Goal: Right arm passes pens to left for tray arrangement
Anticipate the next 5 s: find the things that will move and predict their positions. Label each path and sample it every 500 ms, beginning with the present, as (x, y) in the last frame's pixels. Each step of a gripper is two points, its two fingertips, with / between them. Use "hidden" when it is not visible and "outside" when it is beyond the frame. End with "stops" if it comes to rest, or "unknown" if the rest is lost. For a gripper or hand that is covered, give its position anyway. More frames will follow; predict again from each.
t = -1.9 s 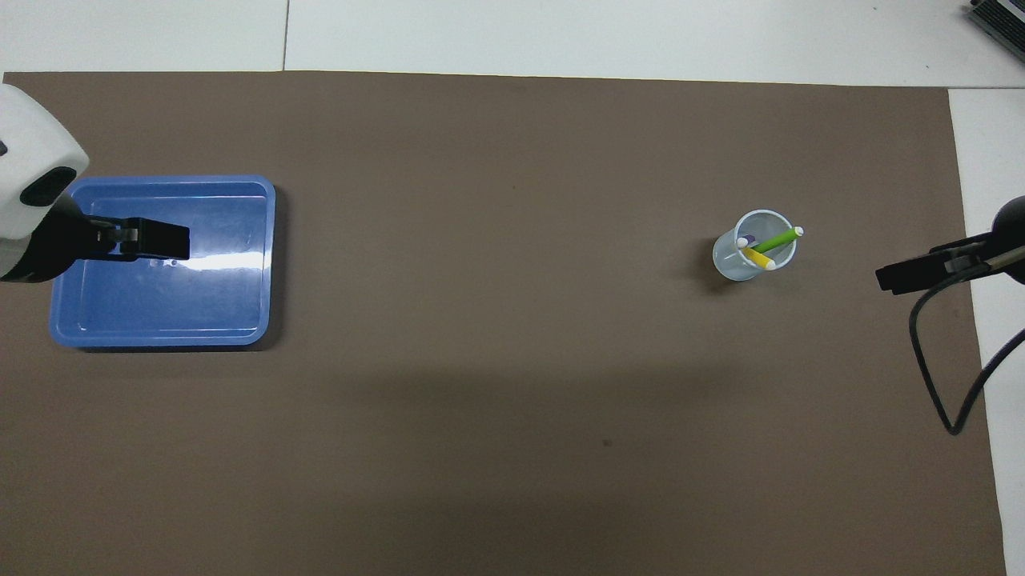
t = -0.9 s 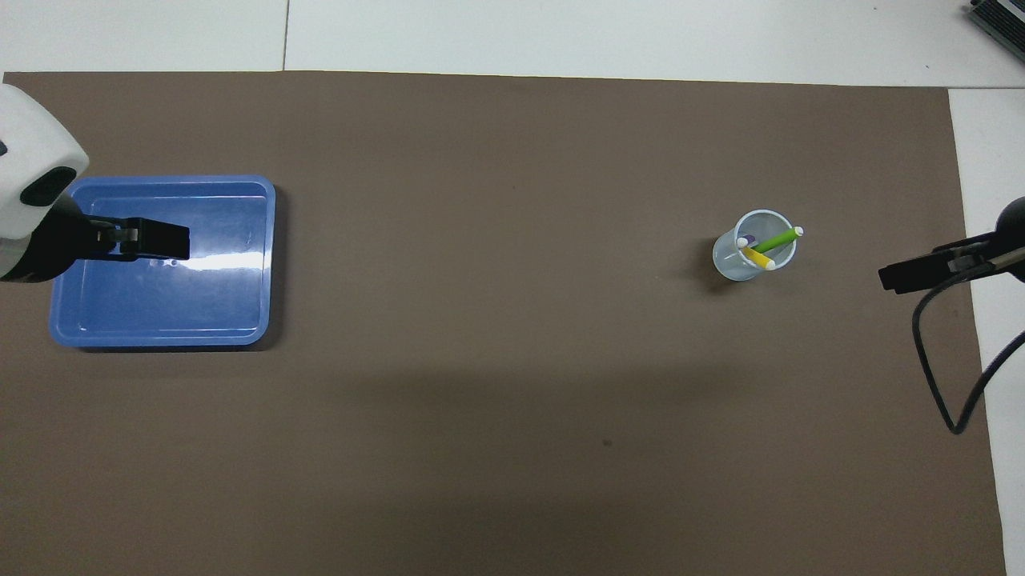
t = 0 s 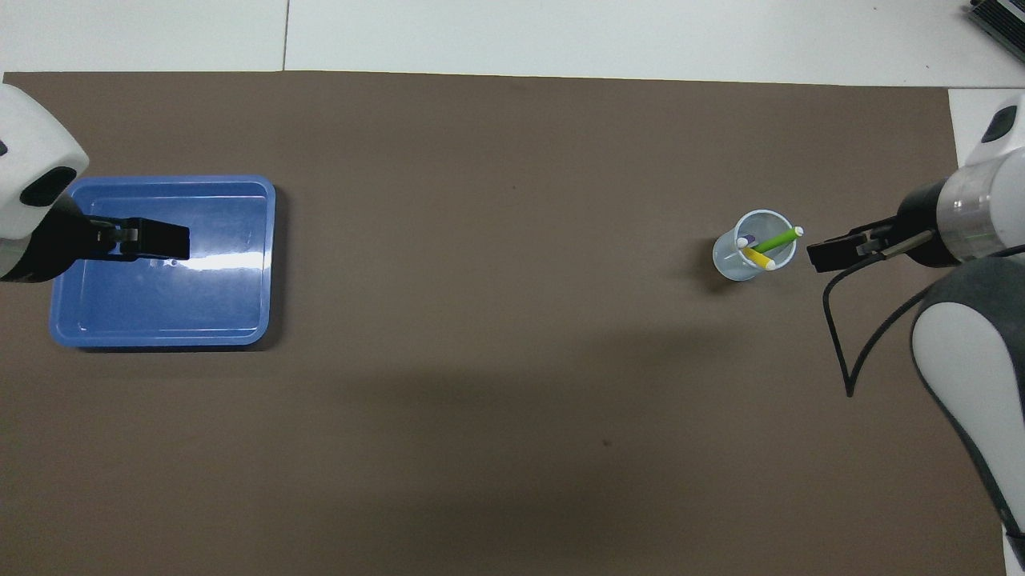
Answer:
robot's right gripper: (887, 228)/(814, 254) (851, 231)/(787, 252) (839, 225)/(777, 245) (814, 231)/(758, 248) (796, 245)/(749, 259) (793, 248)/(749, 260) (784, 250)/(755, 259) (780, 252)/(757, 258) (780, 254)/(756, 261) (772, 256)/(763, 259) (777, 252)/(767, 255)

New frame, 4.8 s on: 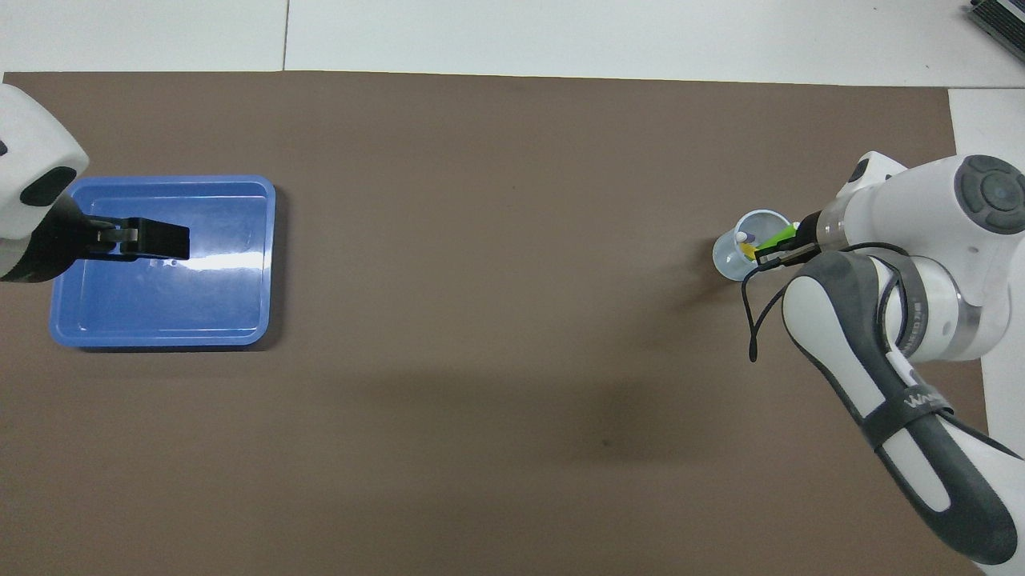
yellow pen: (754, 253) (759, 240) (763, 229) (729, 228) (657, 239) (594, 237) (511, 239) (446, 255) (429, 265) stops
robot's left gripper: (179, 246)/(87, 246) (179, 246)/(87, 246) (175, 246)/(82, 247) (161, 254)/(69, 257) (181, 268)/(93, 271) (207, 264)/(132, 275) (230, 239)/(175, 265) (269, 213)/(234, 276) (284, 201)/(265, 276) (361, 206)/(351, 281) (393, 204)/(387, 281)
robot's right gripper: (773, 255)/(763, 258) (788, 240)/(777, 243) (802, 229)/(791, 233) (777, 225)/(766, 230) (679, 249)/(667, 250) (621, 242)/(609, 238) (530, 253)/(519, 246) (456, 271)/(444, 263) (448, 279)/(436, 270) stops

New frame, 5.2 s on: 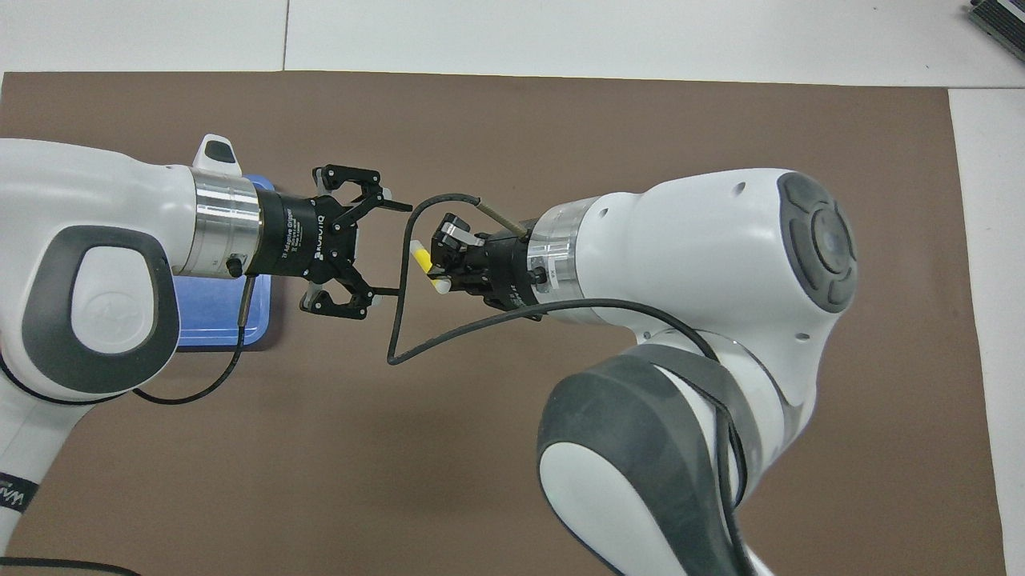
yellow pen: (429, 266) (429, 266) (429, 267) (427, 272) (420, 275) (389, 294) (341, 323) (281, 337) (236, 320) (164, 282) (129, 243)
robot's left gripper: (403, 207)/(396, 284) (422, 221)/(415, 284) (429, 238)/(425, 277) (436, 259)/(433, 277) (433, 262)/(431, 279) (397, 270)/(394, 285) (354, 304)/(346, 316) (288, 323)/(276, 329) (226, 298)/(213, 298) (165, 268)/(152, 266) (139, 237)/(127, 235)
robot's right gripper: (447, 279)/(435, 271) (447, 279)/(435, 271) (446, 280)/(435, 271) (448, 277)/(437, 269) (447, 278)/(435, 269) (468, 301)/(416, 264) (532, 293)/(460, 267) (647, 258)/(574, 263) (739, 211)/(671, 233) (743, 205)/(686, 233) (763, 203)/(711, 234)

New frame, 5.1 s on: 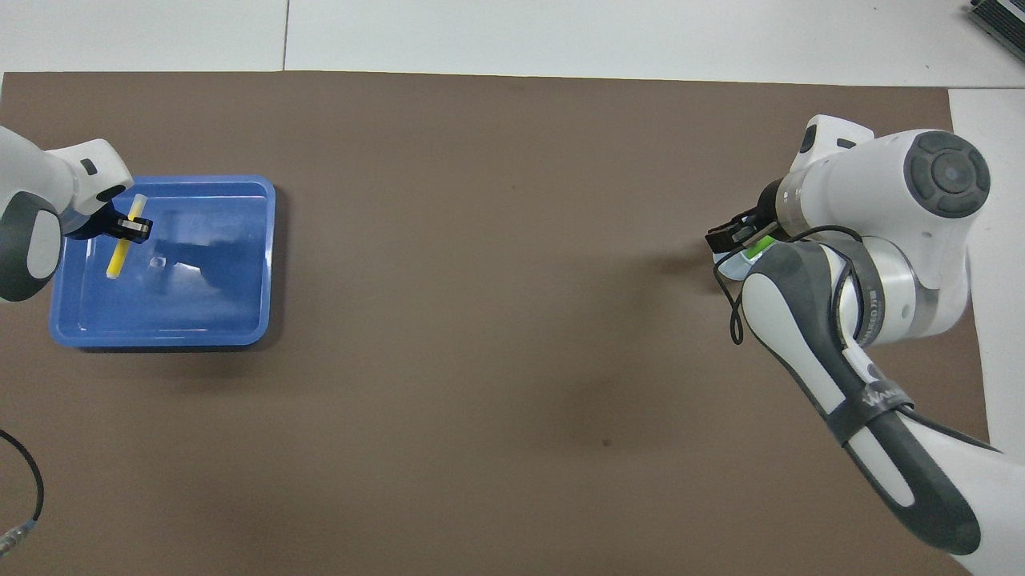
yellow pen: (125, 237) (111, 246) (112, 260) (109, 265) (113, 264) stops
robot's left gripper: (137, 235)/(125, 233) (122, 237)/(111, 235) (121, 258)/(109, 257) (119, 262)/(108, 262) (126, 261)/(110, 260) (139, 261)/(95, 260) (142, 250)/(85, 249) (140, 230)/(77, 224) (151, 238)/(91, 236) (179, 241)/(120, 249) (212, 240)/(155, 256)
robot's right gripper: (765, 205)/(714, 234) (754, 214)/(716, 236) (750, 217)/(720, 234) (752, 219)/(732, 231) (747, 226)/(746, 226) (749, 227)/(747, 228) (759, 214)/(729, 233) (756, 229)/(728, 247) (750, 230)/(739, 237) (750, 230)/(740, 237) (755, 219)/(746, 225)

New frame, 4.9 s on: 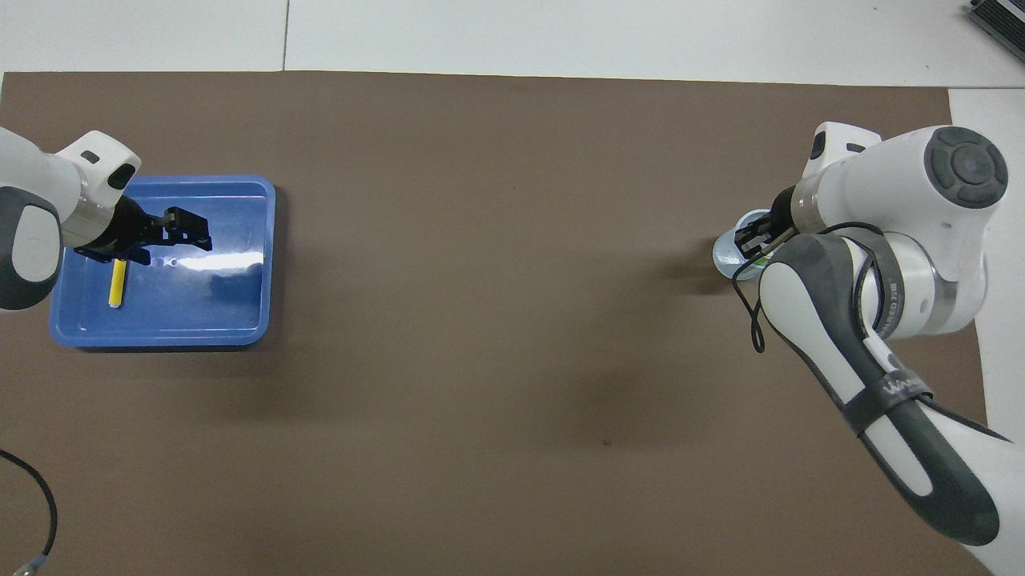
purple pen: hidden (752, 237) (768, 223) (735, 231) (654, 255) (554, 278) (446, 301) (416, 310) (399, 326) stops
robot's left gripper: (211, 240)/(154, 256) (216, 241)/(159, 258) (218, 242)/(161, 259) (215, 249)/(157, 267) (214, 255)/(155, 273) (218, 259)/(157, 280) (262, 231)/(215, 269) (294, 221)/(260, 279) (269, 253)/(222, 320) (304, 246)/(289, 314) (304, 234)/(301, 306)
robot's right gripper: (754, 222)/(744, 228) (772, 201)/(761, 208) (778, 192)/(767, 201) (731, 197)/(720, 207) (671, 223)/(658, 228) (581, 246)/(567, 246) (475, 277)/(461, 271) (448, 287)/(435, 278) (435, 302)/(422, 293) stops

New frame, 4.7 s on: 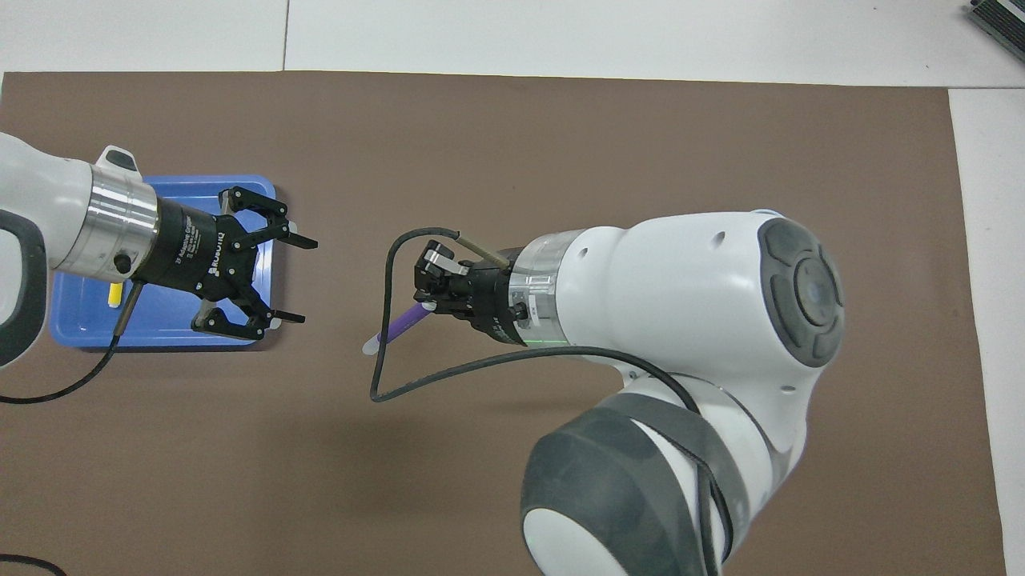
purple pen: (399, 326) (399, 326) (399, 326) (399, 326) (399, 326) (399, 328) (398, 329) (391, 336) (369, 357) (316, 345) (298, 338)
robot's left gripper: (308, 243)/(299, 312) (306, 233)/(309, 304) (344, 249)/(346, 320) (375, 276)/(375, 348) (399, 295)/(397, 363) (404, 323)/(404, 347) (405, 326)/(405, 341) (392, 330)/(389, 345) (387, 347)/(379, 360) (331, 334)/(319, 341) (283, 297)/(271, 300)
robot's right gripper: (435, 302)/(422, 293) (435, 302)/(422, 293) (435, 302)/(422, 293) (435, 302)/(422, 293) (435, 302)/(422, 293) (435, 302)/(422, 293) (429, 298)/(428, 297) (435, 299)/(434, 299) (543, 266)/(524, 264) (689, 211)/(628, 234) (772, 204)/(717, 240)

